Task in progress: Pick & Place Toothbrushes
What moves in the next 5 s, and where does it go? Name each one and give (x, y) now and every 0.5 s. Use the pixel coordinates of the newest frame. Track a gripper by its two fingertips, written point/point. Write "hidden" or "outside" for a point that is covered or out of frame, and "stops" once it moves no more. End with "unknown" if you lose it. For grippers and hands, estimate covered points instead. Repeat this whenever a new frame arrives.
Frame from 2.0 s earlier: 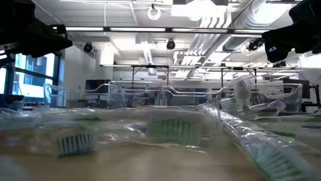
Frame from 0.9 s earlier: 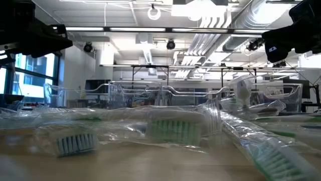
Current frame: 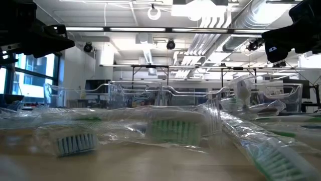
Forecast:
robot's left gripper: (72, 50)/(72, 50) (72, 46)/(72, 46) (74, 45)/(74, 45) (82, 53)/(82, 53) (83, 53)/(83, 53) stops
robot's right gripper: (263, 38)/(263, 38) (262, 31)/(262, 31) (262, 29)/(261, 30) (262, 21)/(262, 21) (260, 16)/(260, 16) (255, 22)/(255, 22) (279, 54)/(279, 54) (320, 77)/(320, 77) outside outside outside

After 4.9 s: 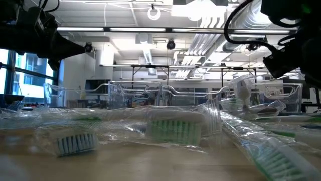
blue wrapped toothbrush: (310, 127) (310, 127) (310, 127) (306, 114) (300, 94) (286, 65) (250, 51) (214, 38) (190, 25) (183, 14) (183, 17)
robot's left gripper: (85, 54)/(85, 54) (85, 55)/(85, 55) (85, 55)/(85, 55) (85, 54)/(85, 54) (85, 54)/(85, 54) (86, 41)/(86, 41) (88, 17)/(88, 17) (100, 8)/(100, 8) (115, 11)/(115, 11) (142, 3)/(142, 3) (161, 3)/outside
robot's right gripper: outside outside outside outside outside (308, 60)/(308, 60) (240, 44)/(240, 44) (206, 40)/(206, 40) (190, 25)/(190, 25) (186, 16)/(186, 16) (185, 23)/(185, 23)

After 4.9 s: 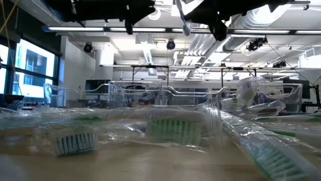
blue wrapped toothbrush: (183, 16) (183, 18) (183, 20) (183, 21) (182, 22) (182, 22) (182, 23) (180, 24) (161, 32) (121, 47) (90, 65)
robot's left gripper: (156, 8)/(156, 1) (173, 6)/outside (175, 8)/outside (180, 5)/outside (182, 8)/(182, 1) (182, 6)/(182, 5) (182, 6)/(182, 5) (181, 7)/(181, 6) (170, 22)/(170, 22) (125, 41)/(125, 41) (100, 62)/(100, 62)
robot's right gripper: (185, 20)/(185, 21) (185, 22)/(185, 22) (185, 22)/(185, 22) (185, 22)/(185, 22) (185, 22)/(185, 23) (185, 23)/(185, 23) (185, 21)/(185, 23) (190, 23)/(191, 30) (220, 19)/(220, 24) (226, 44)/(226, 44) (222, 57)/(222, 58)

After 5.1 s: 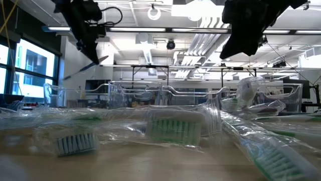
blue wrapped toothbrush: (86, 68) (85, 83) (85, 98) (86, 102) stops
robot's left gripper: (97, 64)/(97, 64) (99, 81)/(99, 81) (99, 95)/(99, 95) (99, 97)/(100, 97) (106, 83)/(106, 83) (130, 57)/(130, 57) (134, 46)/(133, 46) (133, 25)/(132, 25) (135, 7)/(132, 7) outside outside

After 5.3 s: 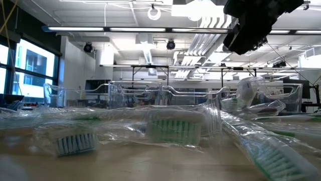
purple wrapped toothbrush: (246, 97) (246, 97) (246, 97) (247, 97) (244, 97) (235, 93) (233, 93) (228, 96) (217, 99) (216, 55) (217, 26)
green wrapped toothbrush: (261, 144) (261, 144) (261, 144) (261, 144) (261, 144) (261, 144) (262, 144) (267, 142) (275, 137) (273, 140) (273, 140)
robot's right gripper: (231, 50)/(231, 50) (234, 71)/(233, 71) (247, 72)/(237, 74) (249, 94)/(239, 96) (251, 104)/(240, 104) (247, 112)/(235, 110) (245, 117)/(234, 115) (245, 118)/(236, 117) (245, 116)/(243, 116) (230, 61)/(229, 61) (224, 36)/(224, 36)

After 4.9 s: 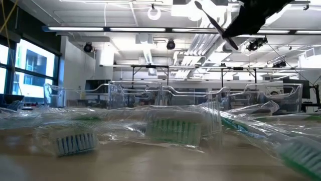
purple wrapped toothbrush: (217, 26) (224, 32) (237, 52) (244, 71) (247, 83) (247, 91) (248, 99) (248, 103) stops
robot's right gripper: (223, 36)/(223, 36) (228, 29)/(229, 29) (241, 59)/(242, 59) (250, 74)/(251, 74) (254, 86)/(254, 86) (255, 92)/(256, 92) (255, 92)/(256, 92) (252, 92)/(258, 91) (253, 84)/(254, 84) (242, 66)/(242, 66) (242, 61)/(242, 61)

